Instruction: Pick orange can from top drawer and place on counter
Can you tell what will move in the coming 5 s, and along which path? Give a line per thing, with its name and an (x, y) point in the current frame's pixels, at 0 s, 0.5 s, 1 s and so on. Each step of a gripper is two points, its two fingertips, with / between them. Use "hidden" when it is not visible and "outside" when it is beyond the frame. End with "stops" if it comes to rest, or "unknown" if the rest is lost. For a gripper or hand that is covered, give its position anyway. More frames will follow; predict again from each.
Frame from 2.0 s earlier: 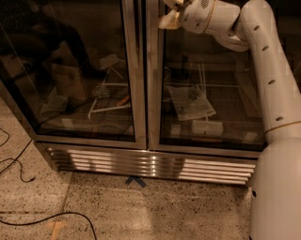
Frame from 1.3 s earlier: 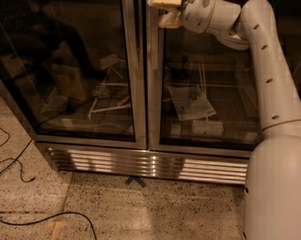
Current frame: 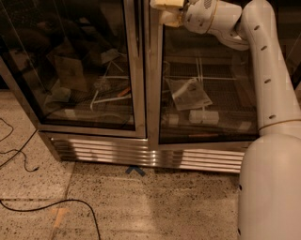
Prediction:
robot gripper with yellow fingers: (151, 3)/(157, 15) (151, 3)/(157, 15) (151, 3)/(156, 14) (152, 3)/(156, 13) (152, 3)/(156, 11) (152, 3)/(156, 11) (153, 3)/(156, 11) (154, 2)/(157, 9) (157, 0)/(159, 6) (158, 1)/(160, 5) (156, 1)/(158, 4)

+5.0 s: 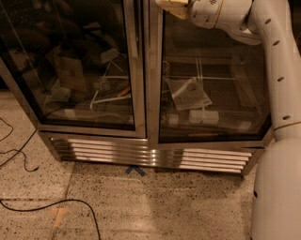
robot gripper with yellow fingers: (156, 1)/(158, 4) (154, 5)/(155, 8) (152, 7)/(154, 10) (150, 4)/(153, 13) (156, 0)/(159, 23) (164, 0)/(164, 28) (166, 0)/(164, 23) (168, 0)/(163, 18) (178, 0)/(171, 22) (192, 0)/(184, 31) (206, 0)/(197, 39)

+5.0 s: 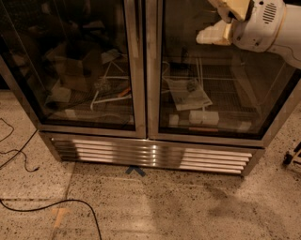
robot gripper with yellow fingers: (206, 0)/(197, 39) (213, 1)/(203, 43) (220, 2)/(210, 47) (230, 4)/(217, 51) (245, 5)/(225, 53) (253, 10)/(232, 58) (269, 12)/(244, 60) (291, 12)/(260, 62) (299, 14)/(269, 64) (299, 17)/(269, 67) (299, 21)/(269, 71)

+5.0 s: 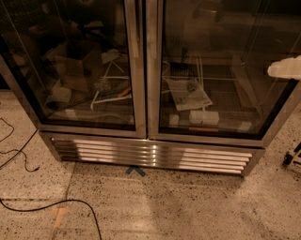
steel-framed glass fridge door: (219, 68) (219, 68) (220, 73) (222, 81) (224, 89) (225, 94) stops
robot gripper with yellow fingers: (299, 21)/(269, 71) (299, 45)/(267, 92) (299, 53)/(266, 99) (299, 53)/(266, 99) (299, 53)/(266, 99) (299, 53)/(265, 99) (296, 54)/(255, 96) (277, 52)/(239, 90) (238, 45)/(221, 83) (210, 30)/(207, 74) (188, 19)/(193, 65)

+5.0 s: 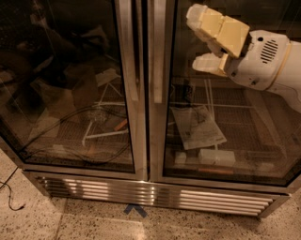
robot gripper with yellow fingers: (188, 19)/(193, 65) (162, 11)/(174, 62) (141, 5)/(163, 59) (136, 4)/(162, 58) (141, 3)/(163, 56) (145, 1)/(163, 54) (144, 1)/(161, 54) (143, 1)/(160, 56) (142, 1)/(159, 56) (138, 11)/(158, 54) (140, 27)/(155, 50)

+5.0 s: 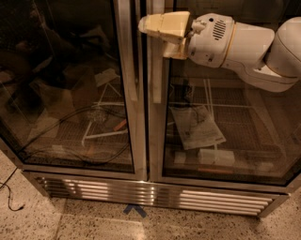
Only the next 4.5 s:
robot gripper with yellow fingers: (140, 27)/(155, 50) (143, 31)/(155, 49) (144, 32)/(155, 49) (145, 33)/(156, 48) (145, 32)/(152, 43) (147, 32)/(149, 37) (153, 32)/(155, 38) (158, 28)/(162, 40) (160, 17)/(170, 43) (162, 5)/(177, 46)

